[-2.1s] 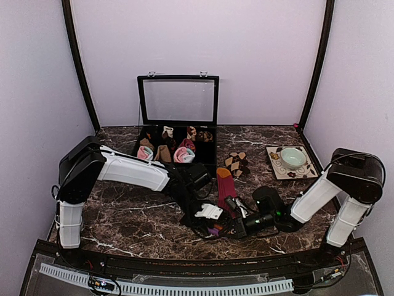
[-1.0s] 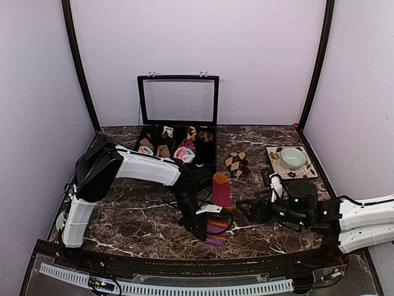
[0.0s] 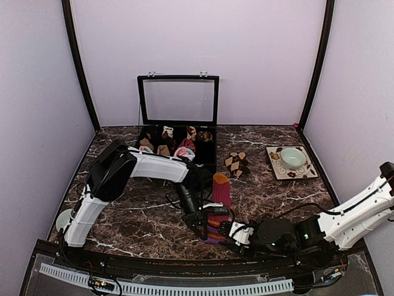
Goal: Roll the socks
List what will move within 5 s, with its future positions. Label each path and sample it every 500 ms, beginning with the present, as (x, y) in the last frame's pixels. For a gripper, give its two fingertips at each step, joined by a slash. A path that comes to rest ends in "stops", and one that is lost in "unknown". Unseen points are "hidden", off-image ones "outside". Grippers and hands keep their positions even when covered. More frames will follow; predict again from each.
left gripper: (204, 240)/(207, 237) (204, 240)/(207, 237) (204, 240)/(208, 237) (200, 236)/(205, 232) (191, 225)/(195, 222) (192, 224)/(198, 219) (199, 231)/(206, 222) (204, 235)/(213, 224) (206, 235)/(213, 226) (208, 234)/(212, 230) (208, 235)/(212, 229)
right gripper: (220, 243)/(219, 233) (215, 244)/(214, 235) (213, 244)/(213, 236) (213, 244)/(214, 237) (216, 242)/(218, 236) (218, 239)/(221, 235) (218, 236)/(222, 232) stops

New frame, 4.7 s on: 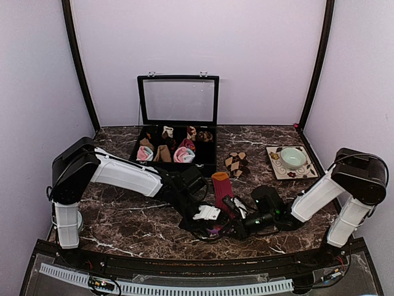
left gripper: (208, 235)/(212, 230) (207, 235)/(212, 228) (208, 234)/(212, 228) (211, 233)/(214, 230) (210, 234)/(213, 232) (209, 236)/(212, 233) (208, 237)/(212, 235) (207, 238)/(211, 236) (200, 235)/(206, 232) (188, 231)/(193, 228) (198, 233)/(204, 223)
right gripper: (219, 234)/(222, 230) (219, 234)/(222, 230) (219, 234)/(222, 230) (224, 233)/(226, 229) (233, 231)/(235, 225) (223, 239)/(225, 231) (216, 244)/(217, 236) (215, 242)/(217, 236) (217, 238)/(220, 233) (218, 234)/(221, 231) (219, 233)/(222, 230)

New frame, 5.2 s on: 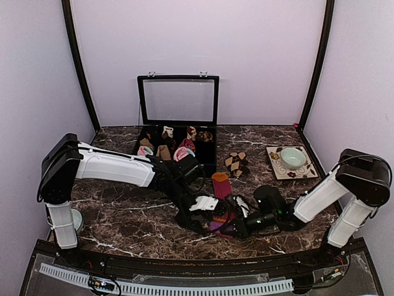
left gripper: (203, 234)/(211, 221) (207, 234)/(214, 226) (211, 233)/(216, 228) (213, 232)/(216, 229) (211, 232)/(215, 230) (212, 232)/(215, 229) (212, 234)/(215, 231) (204, 233)/(208, 230) (195, 233)/(199, 230) (187, 232)/(191, 229) (193, 236)/(199, 226)
right gripper: (219, 233)/(222, 229) (220, 233)/(223, 229) (221, 233)/(224, 229) (223, 231)/(226, 227) (238, 221)/(236, 216) (233, 241)/(234, 231) (222, 243)/(223, 234) (218, 239)/(220, 232) (215, 235)/(218, 230) (211, 232)/(215, 228) (213, 230)/(217, 227)

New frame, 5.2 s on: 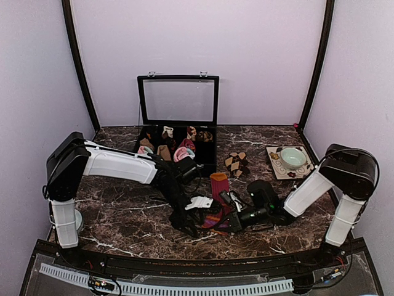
left gripper: (196, 237)/(201, 224) (197, 238)/(204, 225) (200, 238)/(207, 225) (204, 235)/(211, 223) (205, 232)/(211, 223) (206, 232)/(211, 224) (208, 232)/(212, 225) (208, 228)/(212, 225) stops
right gripper: (214, 229)/(217, 226) (214, 229)/(217, 226) (214, 229)/(217, 226) (214, 229)/(217, 226) (214, 229)/(217, 226) (214, 229)/(217, 226) (214, 229)/(217, 226) (217, 227)/(220, 223) (231, 219)/(230, 214) (245, 214)/(241, 206) (225, 229)/(224, 221)

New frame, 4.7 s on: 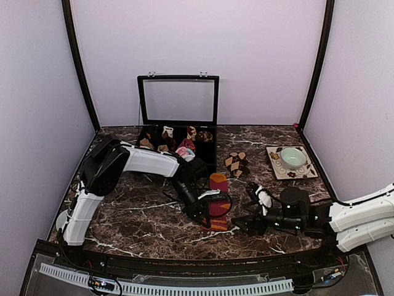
left gripper: (206, 228)/(210, 225) (207, 227)/(211, 225) (207, 227)/(211, 224) (204, 230)/(208, 227) (202, 231)/(208, 224) (199, 232)/(207, 222) (201, 229)/(208, 220) (206, 224)/(210, 219) (209, 223)/(213, 220) (205, 228)/(208, 225) (203, 229)/(206, 227)
right gripper: (235, 225)/(231, 220) (216, 232)/(216, 223) (211, 231)/(212, 224) (211, 230)/(214, 225) (212, 228)/(215, 223) (214, 225)/(217, 222) (215, 224)/(218, 221) (215, 224)/(218, 220) (224, 223)/(225, 219) (231, 223)/(232, 219) (222, 236)/(224, 228)

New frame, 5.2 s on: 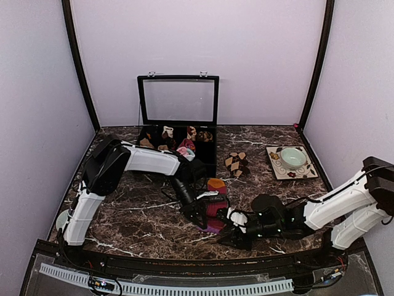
left gripper: (203, 229)/(206, 226) (203, 229)/(207, 226) (203, 229)/(206, 227) (202, 229)/(206, 227) (185, 215)/(190, 213) (191, 225)/(197, 217) (197, 231)/(203, 220) (201, 227)/(206, 219) (202, 227)/(207, 220) stops
right gripper: (217, 242)/(219, 232) (211, 238)/(213, 230) (211, 235)/(214, 229) (211, 233)/(214, 228) (211, 231)/(214, 227) (212, 228)/(215, 225) (213, 227)/(216, 223) stops

